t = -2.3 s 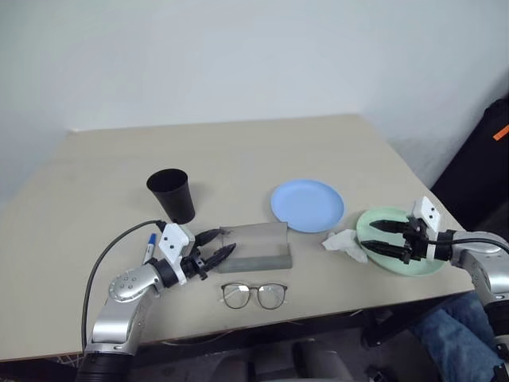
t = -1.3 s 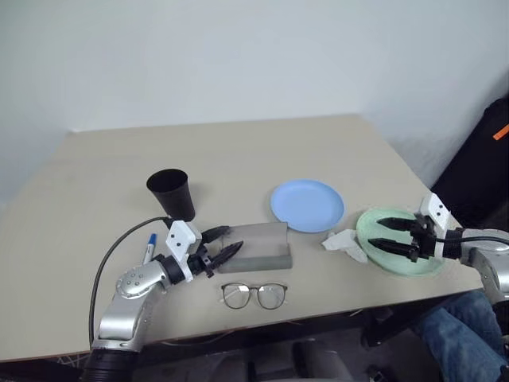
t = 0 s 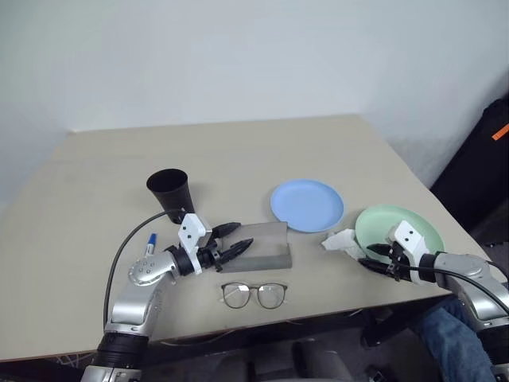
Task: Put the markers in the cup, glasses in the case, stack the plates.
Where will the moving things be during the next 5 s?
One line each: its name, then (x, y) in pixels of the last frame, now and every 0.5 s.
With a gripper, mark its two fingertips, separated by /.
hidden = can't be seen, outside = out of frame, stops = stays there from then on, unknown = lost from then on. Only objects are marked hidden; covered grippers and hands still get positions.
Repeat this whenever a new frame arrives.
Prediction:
green plate: (400, 238) (398, 236) (400, 224) (400, 215) (369, 199) (328, 189) (316, 198) (306, 205) stops
left gripper: (241, 224)/(254, 239) (241, 222)/(254, 237) (242, 220)/(255, 236) (243, 220)/(256, 235) (243, 217)/(256, 232) (243, 212)/(256, 228) (242, 213)/(255, 229) (242, 213)/(254, 229) (243, 213)/(256, 228) (244, 211)/(257, 227) (248, 220)/(260, 236)
right gripper: (367, 247)/(358, 260) (367, 247)/(363, 253) (372, 237)/(369, 241) (373, 229)/(370, 232) (349, 218)/(346, 222) (316, 210)/(314, 215) (307, 208)/(305, 218) (307, 207)/(305, 220) (332, 221)/(331, 244) (343, 227)/(338, 252) (345, 231)/(340, 245)

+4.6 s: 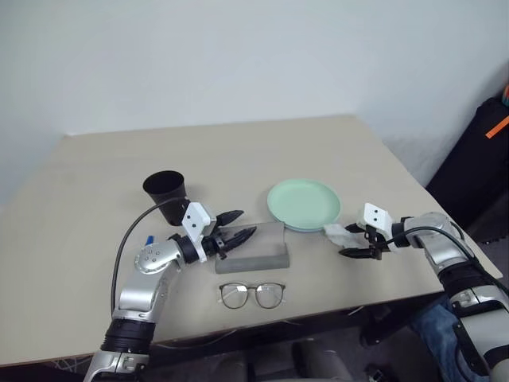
crumpled white tissue: (344, 239) (342, 238) (333, 204) (317, 200) (315, 207) stops
dark-framed eyeglasses: (254, 295) (250, 297) (249, 298) (249, 298) (249, 298) (249, 298) (249, 298) (250, 297) (252, 296) (253, 291) (254, 271)
left gripper: (244, 211)/(257, 227) (249, 222)/(260, 239) (251, 224)/(261, 242) (249, 225)/(260, 242) (250, 226)/(260, 243) (249, 249)/(254, 271) (251, 271)/(248, 296) (254, 282)/(249, 299) (256, 290)/(253, 298) (257, 288)/(255, 293) (257, 268)/(255, 273)
right gripper: (345, 228)/(338, 252) (345, 232)/(341, 243) (338, 202)/(335, 208) (324, 190)/(318, 202) (322, 182)/(315, 200) (331, 198)/(328, 218) (327, 205)/(325, 226) (322, 214)/(321, 236) (319, 224)/(319, 248) (314, 234)/(315, 259) (311, 240)/(313, 265)

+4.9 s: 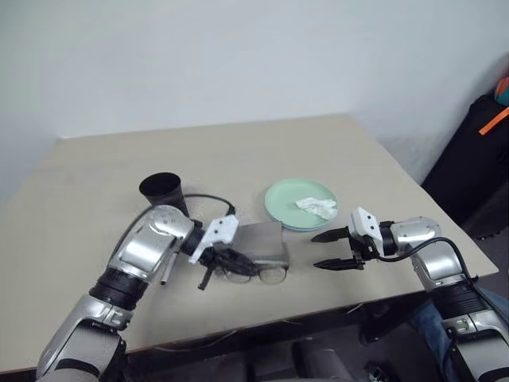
dark-framed eyeglasses: (254, 273) (251, 262) (248, 251) (248, 253) (248, 254) (248, 255) (248, 255) (248, 255) hidden hidden hidden
gray glasses case: (250, 249) (250, 249) (250, 249) (250, 249) (250, 249) (250, 249) (251, 251) (251, 255) (251, 257) stops
left gripper: (258, 270)/(256, 275) (255, 260)/(253, 264) (252, 250)/(250, 254) (253, 247)/(251, 256) (255, 242)/(252, 254) (256, 228)/(255, 243) (255, 228)/(253, 236) (255, 231)/(254, 235) (251, 236)/(249, 239) (246, 240)/(244, 244) (201, 230)/(203, 233)
right gripper: (310, 240)/(313, 265) (313, 239)/(314, 263) (315, 238)/(316, 261) (314, 239)/(315, 262) (313, 239)/(314, 261) (312, 238)/(313, 261) (311, 237)/(312, 261) (310, 236)/(311, 260) (309, 236)/(310, 259) (309, 235)/(309, 258) (308, 231)/(309, 255)

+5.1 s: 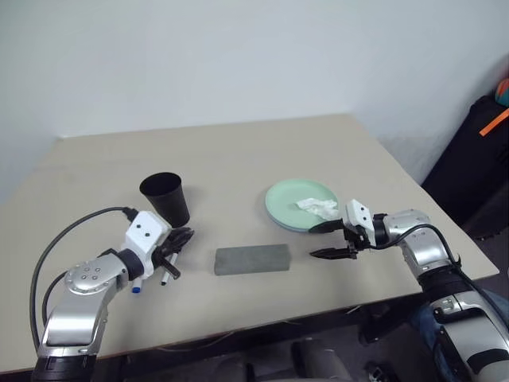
black-capped marker: (171, 263) (171, 263) (170, 259) (169, 256) (176, 226) (191, 157) hidden hidden (172, 201) stops
left gripper: (191, 229)/(194, 232) (157, 234)/(180, 244) (166, 235)/(182, 241) (175, 236)/(183, 239) (190, 208)/(194, 211) (205, 138)/(212, 142) (182, 134)/(199, 140) (159, 130)/(185, 137) (163, 164)/(186, 178) (133, 216)/(157, 225) (120, 241)/(150, 247)
right gripper: (308, 231)/(309, 254) (302, 233)/(305, 257) (303, 233)/(304, 257) (303, 233)/(304, 257) (303, 233)/(304, 257) (302, 231)/(302, 255) (303, 231)/(303, 254) (304, 230)/(303, 253) (302, 229)/(302, 251) (297, 219)/(298, 242) (296, 219)/(297, 242)

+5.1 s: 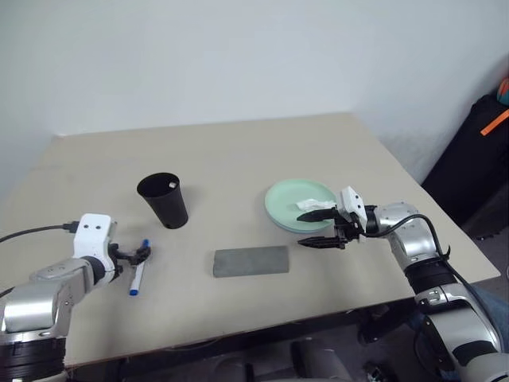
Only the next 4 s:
blue-capped marker: (140, 267) (143, 265) (147, 264) (184, 222) (163, 152) (163, 171) (170, 199) stops
left gripper: (119, 245)/(150, 250) (137, 245)/(157, 249) (154, 245)/(163, 249) (195, 203)/(201, 207) (167, 133)/(175, 136) (145, 127)/(163, 131) (150, 137)/(183, 147) (185, 172)/(207, 190) (198, 208)/(215, 228)
right gripper: (296, 219)/(297, 242) (297, 219)/(297, 242) (297, 219)/(297, 242) (295, 212)/(294, 235) (296, 188)/(292, 210) (296, 183)/(292, 205) (296, 189)/(293, 210) (301, 206)/(298, 227) (306, 220)/(305, 242)

